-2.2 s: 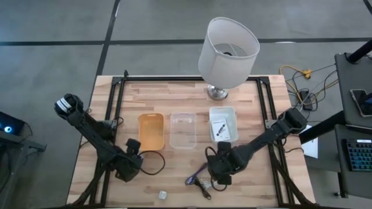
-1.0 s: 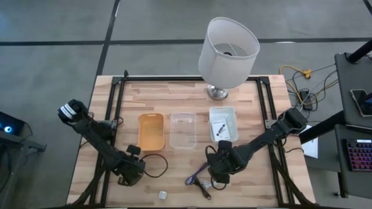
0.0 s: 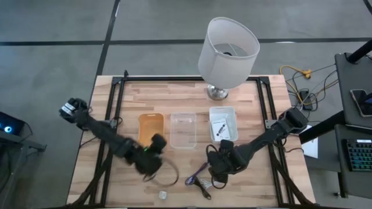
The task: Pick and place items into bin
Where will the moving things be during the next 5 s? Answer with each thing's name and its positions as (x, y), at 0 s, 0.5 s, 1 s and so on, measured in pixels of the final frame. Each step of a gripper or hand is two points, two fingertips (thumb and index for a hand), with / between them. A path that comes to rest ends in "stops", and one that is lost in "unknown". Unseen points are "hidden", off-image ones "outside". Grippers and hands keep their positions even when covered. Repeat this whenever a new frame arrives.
robot's left gripper: (162, 153)/(160, 156) (188, 135)/(186, 139) (177, 131)/(175, 140) (156, 161)/(157, 169) (155, 190)/(153, 198) (161, 188)/(157, 202) (165, 189)/(163, 203) (166, 190)/(164, 198) (172, 178)/(170, 184) (184, 128)/(184, 133) (184, 132)/(184, 146)
robot's right gripper: (217, 166)/(218, 158) (222, 174)/(225, 166) (223, 174)/(225, 166) (211, 174)/(214, 167) (195, 186)/(197, 178) (201, 188)/(203, 180) (201, 188)/(203, 179) (203, 187)/(205, 178) (204, 178)/(208, 170) (212, 170)/(217, 163) (219, 177)/(223, 169)

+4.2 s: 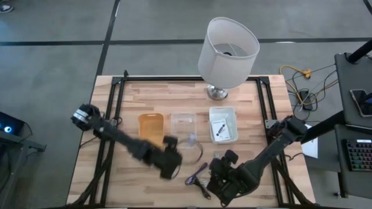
gray-blue bundled cable: (217, 162) (217, 162) (217, 162) hidden hidden hidden hidden (191, 162) (184, 165) (178, 167) (176, 165)
robot's left gripper: (180, 155)/(179, 161) (185, 121)/(185, 130) (178, 150)/(178, 163) (159, 167)/(164, 178) (152, 168)/(157, 179) (150, 164)/(155, 175) (150, 162)/(155, 173) (155, 159)/(159, 171) (170, 155)/(171, 169) (177, 160)/(175, 174) (180, 162)/(179, 170)
robot's right gripper: (209, 172)/(214, 164) (213, 172)/(219, 164) (228, 181)/(229, 172) (219, 175)/(225, 170) (212, 172)/(219, 168) (212, 173)/(219, 170) (215, 169)/(216, 169) (203, 166)/(203, 166) (187, 167)/(187, 167) (183, 168)/(183, 168) (181, 166)/(181, 166)

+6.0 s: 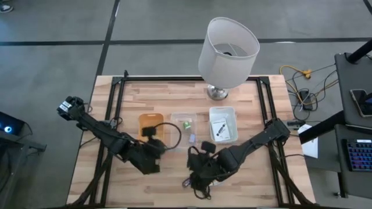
white bundled cable: (213, 182) hidden hidden hidden hidden hidden hidden hidden (184, 155) (170, 147) (164, 142)
robot's left gripper: (167, 148)/(168, 149) (144, 128)/(144, 129) (149, 141)/(152, 150) (152, 171)/(151, 183) (154, 180)/(153, 192) (155, 179)/(155, 191) (156, 177)/(156, 189) (161, 169)/(162, 180) (164, 152)/(168, 162) (164, 147)/(167, 154) (164, 144)/(166, 151)
robot's right gripper: (193, 167)/(194, 163) (207, 167)/(210, 160) (213, 175)/(215, 168) (219, 190)/(218, 182) (221, 189)/(220, 182) (219, 186)/(218, 179) (219, 183)/(218, 178) (214, 184)/(214, 184) (184, 162)/(184, 162) (170, 153)/(170, 153) (161, 157)/(161, 157)

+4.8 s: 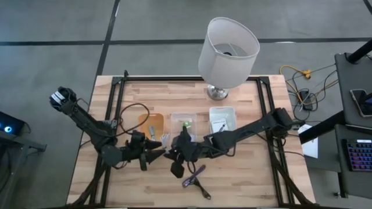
white bundled cable: (164, 143) (164, 141) (163, 139) (161, 139) (158, 138) (154, 135) stops
robot's left gripper: (164, 143)/(165, 149) (162, 142)/(163, 149) (161, 140)/(164, 146) (163, 140)/(164, 145) (164, 142)/(164, 143) (150, 130)/(151, 131) (148, 132)/(151, 134) (157, 139)/(160, 145) (162, 154)/(163, 160) (163, 175)/(162, 182) (163, 174)/(163, 181)
robot's right gripper: (165, 155)/(165, 155) (166, 148)/(166, 148) (165, 147)/(165, 147) (163, 150)/(163, 150) (165, 151)/(165, 150) (183, 158)/(187, 152) (190, 173)/(193, 166) (206, 181)/(206, 174) (206, 178)/(204, 172) (204, 175)/(200, 168) (201, 174)/(198, 167)

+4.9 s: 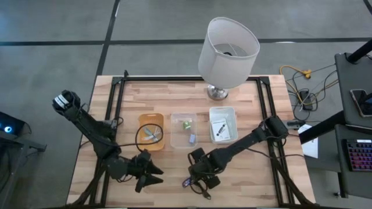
purple bundled cable: (194, 176) (193, 176) (189, 172) (173, 154) (157, 135) (150, 124) hidden (153, 132) stops
human hand: outside outside outside outside outside (22, 12)/(20, 21) (71, 6)/(69, 12) outside outside outside outside
robot's left gripper: (163, 174)/(163, 181) (163, 174)/(163, 181) (163, 174)/(163, 181) (157, 161)/(158, 166) (142, 146)/(142, 147) (132, 135)/(132, 135) (127, 128)/(129, 133) (131, 134)/(133, 140) (134, 142)/(136, 148) (133, 141)/(135, 147) (131, 138)/(133, 144)
robot's right gripper: (202, 175)/(198, 168) (204, 173)/(201, 167) (203, 171)/(203, 171) (187, 165)/(187, 165) (154, 142)/(154, 142) (156, 134)/(156, 134) (153, 136)/(157, 134) (190, 163)/(194, 157) (203, 196)/(205, 189) (199, 193)/(203, 187) (203, 194)/(206, 189)

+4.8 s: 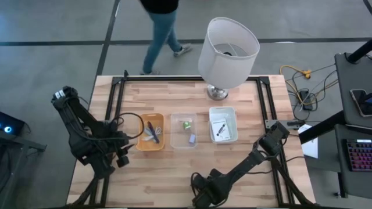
black bundled cable: hidden hidden hidden (155, 131) (152, 126) (151, 131) (150, 136) (150, 139) stops
human hand: outside outside outside outside outside outside outside outside (50, 19)/(51, 28) (9, 48)/(11, 57) outside
robot's left gripper: (131, 139)/(134, 145) (131, 138)/(133, 144) (131, 137)/(133, 143) (128, 132)/(131, 137) (126, 128)/(129, 133) (126, 125)/(128, 130) (129, 128)/(132, 133) (135, 127)/(136, 132) (145, 121)/(144, 126) (142, 106)/(143, 110) (132, 103)/(133, 105)
robot's right gripper: (203, 193)/(206, 187) (205, 192)/(206, 191) (187, 172)/(187, 172) (156, 140)/(156, 140) (149, 133)/(150, 133) (148, 131)/(152, 130) (156, 139)/(161, 136) (168, 144)/(171, 138) (175, 125)/(178, 120) (212, 104)/(216, 100) (222, 107)/(223, 102)

